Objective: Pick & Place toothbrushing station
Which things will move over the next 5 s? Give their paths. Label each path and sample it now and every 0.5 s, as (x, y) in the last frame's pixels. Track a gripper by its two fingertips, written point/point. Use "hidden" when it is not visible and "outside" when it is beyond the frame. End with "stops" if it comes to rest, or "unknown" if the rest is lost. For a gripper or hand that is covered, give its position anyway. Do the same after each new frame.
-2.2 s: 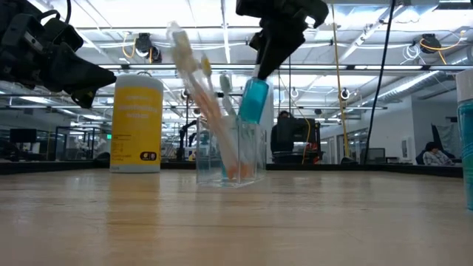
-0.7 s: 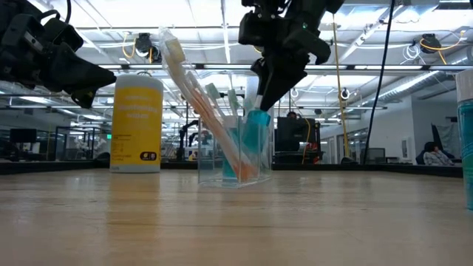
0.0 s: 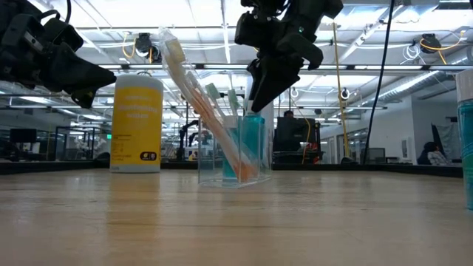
small blue mouthwash bottle: (252, 134) (250, 146) stops
right gripper: (250, 104)/(254, 112) (245, 109)/(253, 110) (251, 95)/(262, 95) (287, 63)/(306, 55) (377, 42)/(411, 23) (455, 55)/(472, 38) (468, 113)/(472, 103) (472, 152)/(472, 149) (472, 168)/(472, 171) (466, 177)/(469, 184) (433, 174)/(449, 181)

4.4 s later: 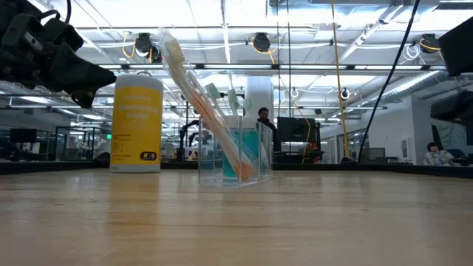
small blue mouthwash bottle: hidden hidden hidden (372, 181) (373, 181) (374, 180) (344, 160) (307, 134) (271, 109) (271, 115) (270, 117)
right gripper: (472, 177)/(472, 185) (440, 174)/(453, 181) (407, 171)/(433, 178) (374, 168)/(412, 174) (382, 173)/(413, 179) (391, 177)/(413, 184) (362, 158)/(380, 164) (325, 133)/(338, 139) (287, 108)/(296, 113) (286, 116)/(295, 120) (284, 117)/(294, 121)

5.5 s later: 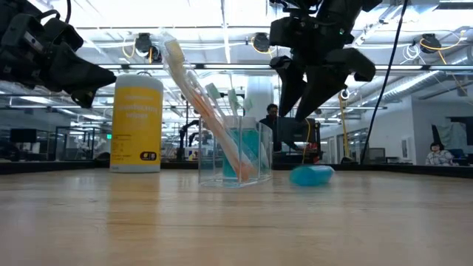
small blue mouthwash bottle: (312, 175) (317, 177) (317, 176) (316, 176) (302, 136) (279, 106) (266, 119) (261, 121) (255, 124) (250, 132) (244, 145)
right gripper: (282, 116)/(299, 121) (314, 160)/(338, 162) (321, 167)/(340, 171) (328, 174)/(343, 180) (317, 137)/(328, 142) (294, 106)/(304, 111) (280, 120)/(290, 125) (273, 116)/(284, 123) (265, 112)/(278, 119) (262, 105)/(276, 113) (279, 83)/(290, 89)

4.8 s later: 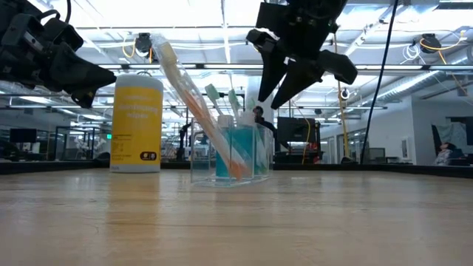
right gripper: (261, 100)/(274, 108) (307, 56)/(314, 60) (346, 37)/(350, 40) (365, 58)/(367, 61) (369, 45)/(371, 49) (367, 64)/(370, 67) stops

